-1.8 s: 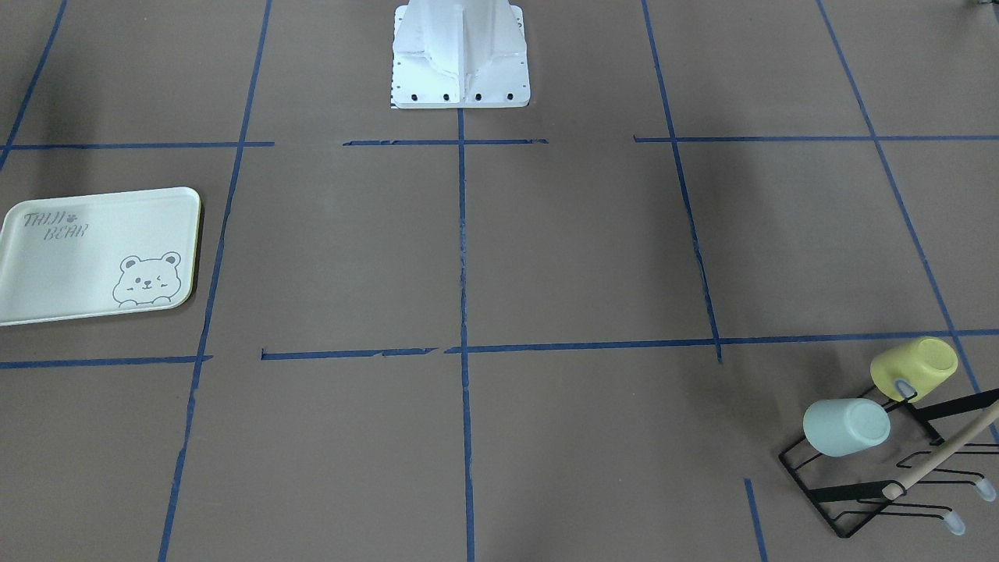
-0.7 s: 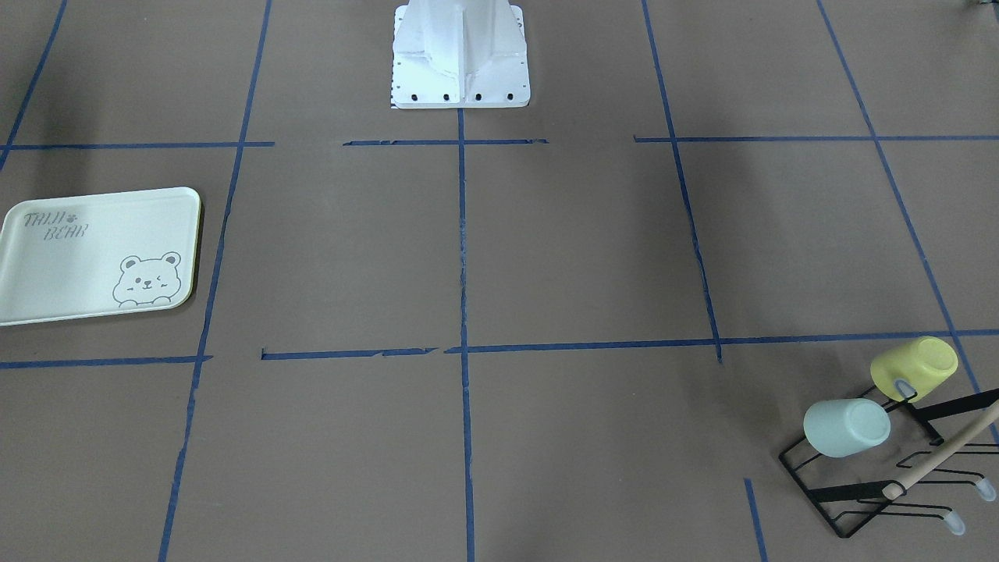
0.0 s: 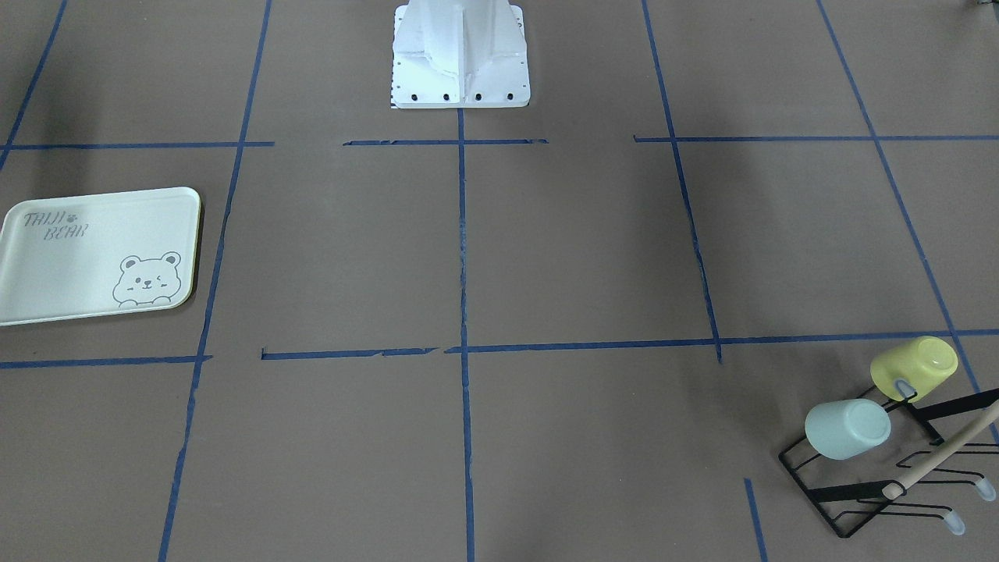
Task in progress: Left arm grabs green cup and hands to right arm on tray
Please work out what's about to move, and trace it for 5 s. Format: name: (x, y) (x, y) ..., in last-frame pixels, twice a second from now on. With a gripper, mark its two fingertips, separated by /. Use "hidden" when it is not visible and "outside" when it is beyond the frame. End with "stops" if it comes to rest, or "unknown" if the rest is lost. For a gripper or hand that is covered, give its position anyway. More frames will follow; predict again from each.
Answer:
robot's left gripper: outside outside/(977, 184) (956, 238)/(892, 227) (909, 308)/(843, 304) (882, 367)/(813, 372) (887, 406)/(817, 413) (898, 416)/(828, 425) (897, 421)/(829, 431) (896, 424)/(830, 433) (889, 424)/(829, 433) (882, 423)/(827, 431)

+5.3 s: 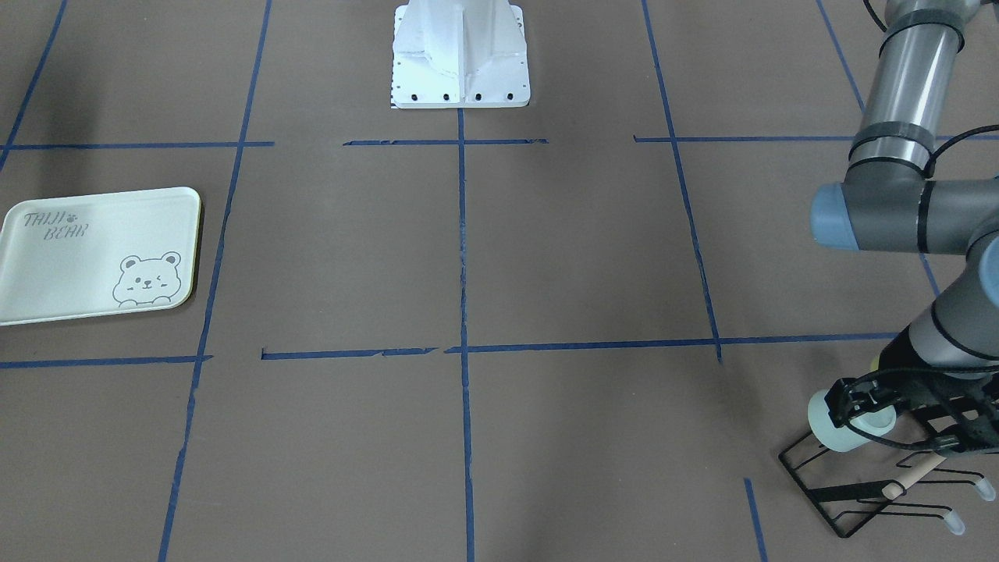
pale green cup: (852, 418) (854, 375) (855, 332) (733, 286) (609, 238) (509, 190) (454, 157) (434, 134) (416, 111) (409, 85) (401, 67)
robot's left gripper: (882, 415)/(836, 420) (936, 360)/(890, 362) (929, 325)/(885, 328) (755, 278)/(723, 281) (604, 240)/(578, 236) (507, 189)/(492, 175) (469, 163)/(463, 148) (439, 137)/(431, 123) (428, 119)/(423, 104) (422, 97)/(418, 84) (415, 77)/(411, 64)
robot's right gripper: outside outside outside (4, 154)/outside (75, 175)/(24, 198) (173, 190)/(130, 210) (243, 153)/(215, 176) (296, 87)/(276, 124) (313, 31)/(312, 81) (316, 10)/(325, 65) outside/(340, 51)

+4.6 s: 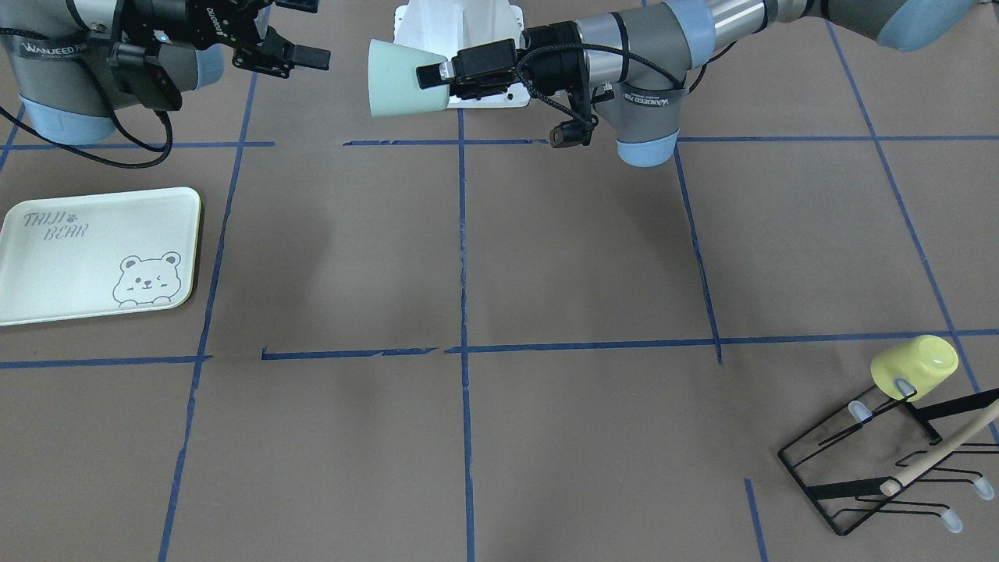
pale green cup: (407, 78) (399, 63) (392, 54) (386, 46) (382, 43) (381, 42) (381, 42) (376, 42) (358, 51) (252, 124) (145, 196)
robot's left gripper: (421, 90)/(417, 77) (413, 74)/(409, 61) (406, 66)/(402, 52) (400, 60)/(396, 46) (395, 56)/(390, 41) (396, 56)/(391, 42) (396, 55)/(391, 40) (402, 58)/(397, 39) (407, 59)/(402, 37) (411, 70)/(406, 49) (419, 116)/(405, 99)
robot's right gripper: (319, 5)/(329, 61) outside/(344, 49) outside/(351, 48) outside/(355, 48) outside/(365, 42) (366, 10)/(371, 35) (367, 16)/(370, 30) (366, 15)/(367, 17) (348, 25)/(348, 27) (255, 55)/(256, 56) (137, 168)/(137, 169)

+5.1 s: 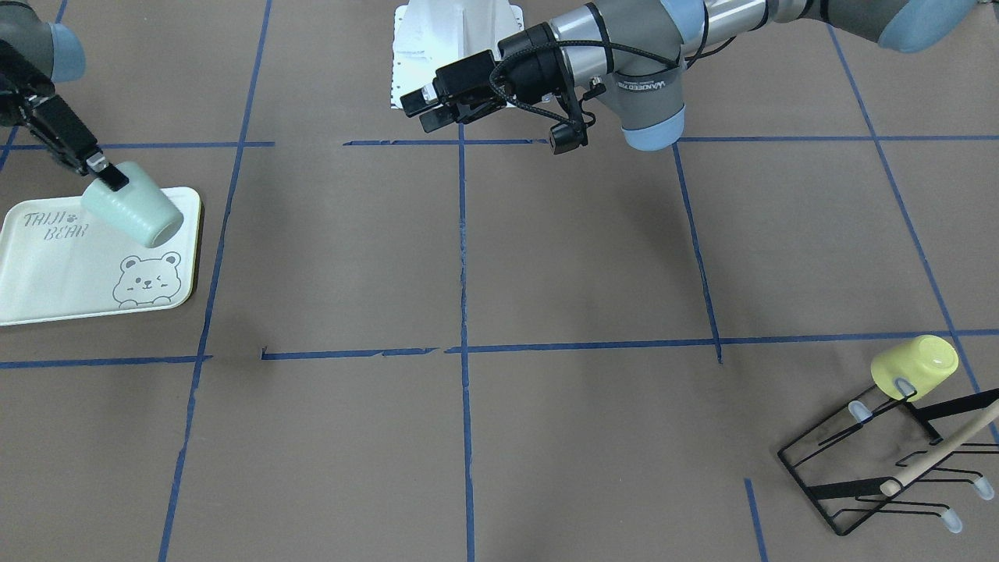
pale green cup: (133, 205) (101, 218) (70, 232) (53, 240) (54, 243) (54, 245) (58, 246) stops
robot's left gripper: (420, 122)/(404, 105) (475, 177)/(433, 163) (593, 183)/(536, 179) (646, 171)/(581, 167) (647, 164)/(582, 160) (647, 164)/(582, 159) (646, 163)/(581, 158) (645, 162)/(580, 158) (646, 159)/(581, 153) (713, 176)/(646, 174) (877, 176)/(802, 169)
robot's right gripper: (126, 184)/(126, 184) (60, 248)/(59, 248) (64, 237)/(62, 237) (67, 224)/(65, 224) (67, 232)/(65, 232) (70, 238)/(68, 238) (75, 237)/(74, 237) (88, 236)/(80, 238) (104, 220)/(49, 232) (34, 206)/outside outside

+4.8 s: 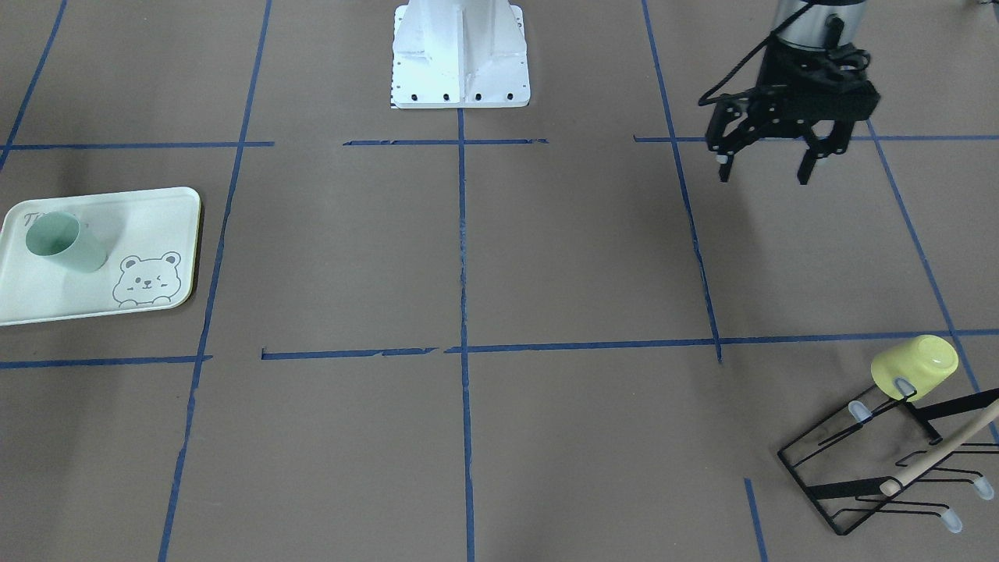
robot's left gripper: (800, 182)/(728, 179) (975, 169)/(900, 155) outside outside outside stops

